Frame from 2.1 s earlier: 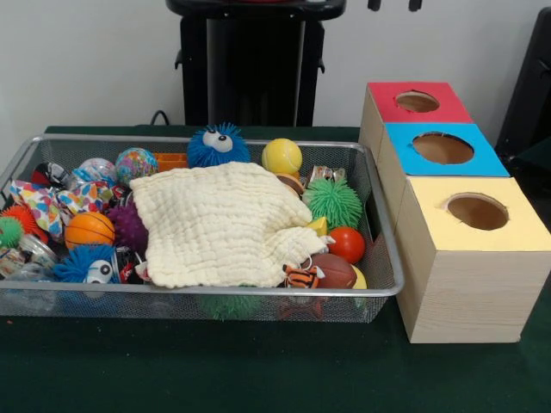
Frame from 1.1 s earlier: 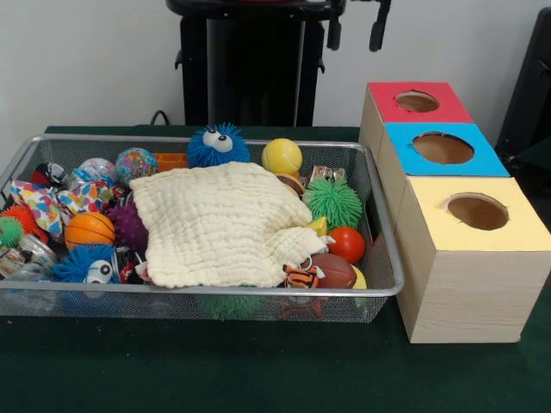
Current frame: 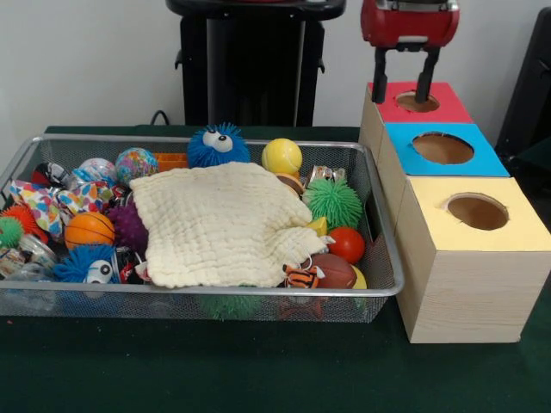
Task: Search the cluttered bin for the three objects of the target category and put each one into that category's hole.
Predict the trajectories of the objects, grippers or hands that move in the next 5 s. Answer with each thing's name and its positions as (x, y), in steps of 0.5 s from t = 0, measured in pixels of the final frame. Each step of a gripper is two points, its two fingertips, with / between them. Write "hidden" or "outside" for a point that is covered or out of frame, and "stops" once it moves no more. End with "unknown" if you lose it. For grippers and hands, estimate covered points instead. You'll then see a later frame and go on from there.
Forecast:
gripper: (409, 102)/(378, 102) (454, 114)/(420, 115) (486, 112)/(450, 113) (515, 109)/(474, 109) (511, 116)/(465, 115) (527, 104)/(478, 101) outside/(530, 52) (540, 74)/(498, 73) (451, 101)/(409, 100) (405, 130)/(363, 128) (368, 163)/(328, 161)

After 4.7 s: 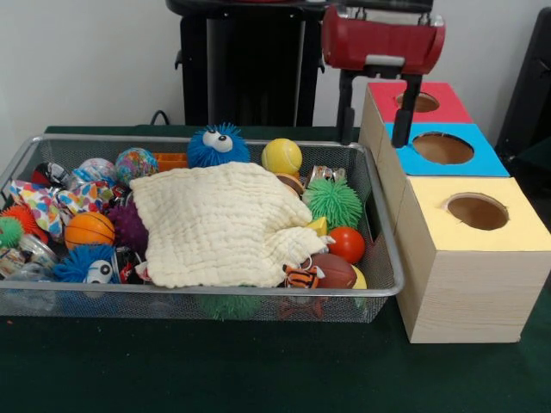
gripper: (387, 146)/(346, 144) (357, 169)/(318, 167) (358, 184)/(319, 182) (376, 198)/(334, 197) (369, 206)/(325, 206) (328, 220)/(284, 218) (314, 235)/(272, 234) (341, 251)/(299, 251) (367, 269)/(324, 271) (369, 270)/(328, 272) (362, 264)/(322, 264)

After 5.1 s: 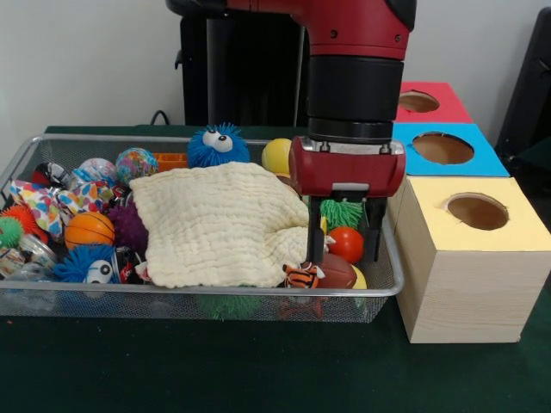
gripper: (358, 263)/(318, 264) (337, 261)/(297, 260) (333, 265)/(294, 265) (318, 275)/(280, 274) (304, 284)/(267, 283) (305, 287)/(270, 287) (310, 285)/(274, 285) (318, 285)/(284, 285) (319, 291)/(286, 292) (321, 289)/(289, 289) (304, 287)/(302, 287)

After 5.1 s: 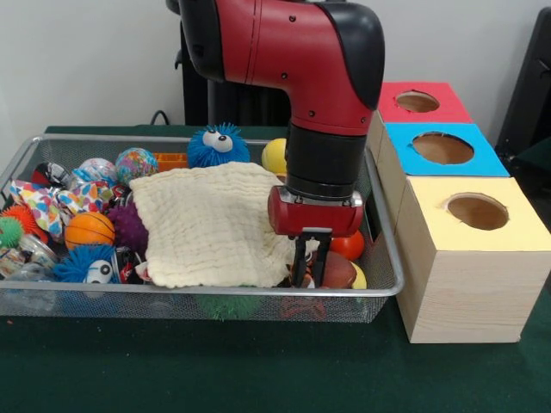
orange plush tiger: (305, 291) (304, 279) (311, 259) (336, 231) (372, 202) (389, 167) (417, 132) (449, 120) (439, 123) (434, 124) (423, 124)
brown toy football: (329, 271) (331, 267) (330, 273) (325, 288) stops
gripper: (304, 287)/(302, 287) (298, 282)/(296, 282) (305, 255)/(303, 255) (326, 224)/(324, 223) (371, 195)/(368, 195) (386, 157)/(384, 157) (415, 122)/(413, 122) (449, 107)/(447, 106) (439, 111)/(437, 111) (438, 112)/(436, 111) (422, 116)/(420, 116)

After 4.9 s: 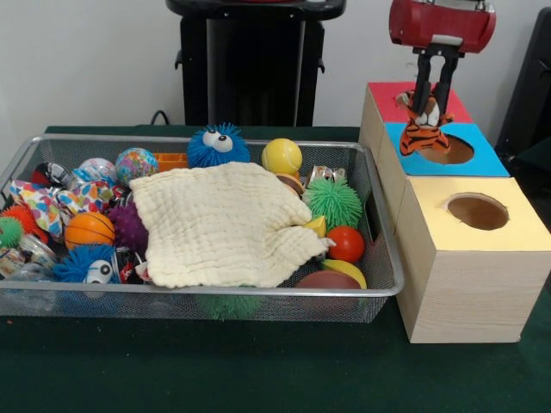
orange plush tiger: (424, 124) (415, 125) (412, 118) (416, 104) (416, 96) (415, 92) (413, 99) (413, 103) (414, 105) (416, 107) hidden
gripper: (425, 114)/(424, 113) (414, 121)/(412, 121) (412, 113)/(410, 113) (416, 100)/(415, 100) (420, 85)/(419, 84) (411, 85)/(409, 85) (410, 92)/(409, 92) (409, 97)/(407, 97) (411, 98)/(409, 98) (414, 99)/(409, 98) (424, 104)/(398, 100)

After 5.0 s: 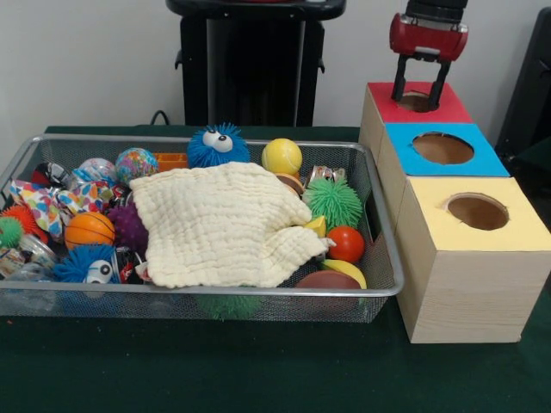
gripper: (424, 104)/(398, 100) (425, 103)/(399, 100) (433, 72)/(409, 67) (438, 60)/(412, 54) (402, 85)/(373, 78) (395, 99)/(364, 92) (384, 106)/(352, 99) (362, 114)/(329, 108) (352, 119)/(318, 113) (326, 121)/(292, 114) (303, 124)/(268, 116)

